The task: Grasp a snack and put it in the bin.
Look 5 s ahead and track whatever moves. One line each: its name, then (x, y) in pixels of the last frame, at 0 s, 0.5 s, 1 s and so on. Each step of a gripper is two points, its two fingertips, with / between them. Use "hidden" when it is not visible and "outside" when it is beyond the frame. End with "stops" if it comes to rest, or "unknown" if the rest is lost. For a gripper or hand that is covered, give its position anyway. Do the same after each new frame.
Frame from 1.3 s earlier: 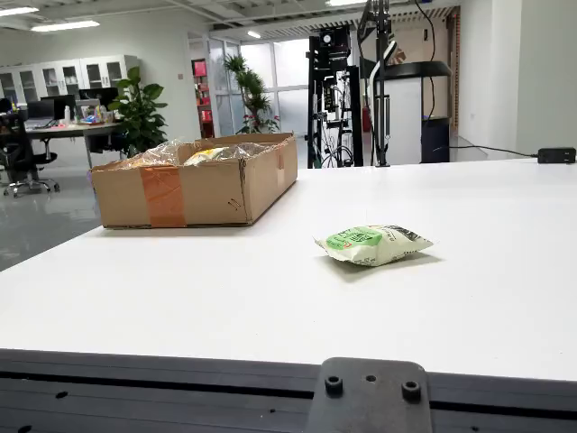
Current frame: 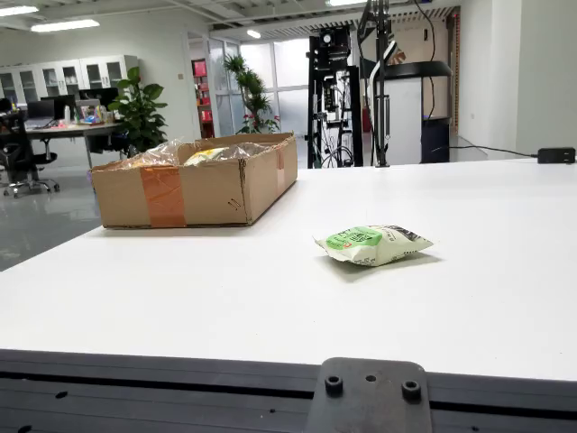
red-fingered robot gripper: outside outside outside (398, 126)/(369, 115) (384, 174)/(357, 157) (373, 215)/(349, 193) (378, 232)/(352, 209) (380, 244)/(354, 219) (382, 252)/(355, 227) (382, 259)/(355, 235) (377, 253)/(355, 235)

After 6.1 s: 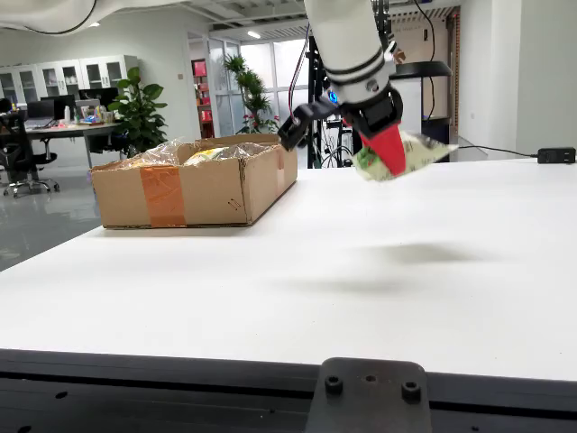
green and white snack bag: (400, 155) (380, 81) (354, 24) (273, 9) (209, 15) (183, 44) (179, 82) (185, 152) (187, 166) stops
red-fingered robot gripper: (398, 173)/(378, 161) (377, 99)/(359, 92) (350, 41)/(335, 38) (268, 21)/(260, 19) (204, 26)/(202, 23) (177, 58)/(178, 54) (173, 67)/(174, 63) (178, 67)/(180, 62) (193, 54)/(193, 50) (214, 5)/(213, 5) outside

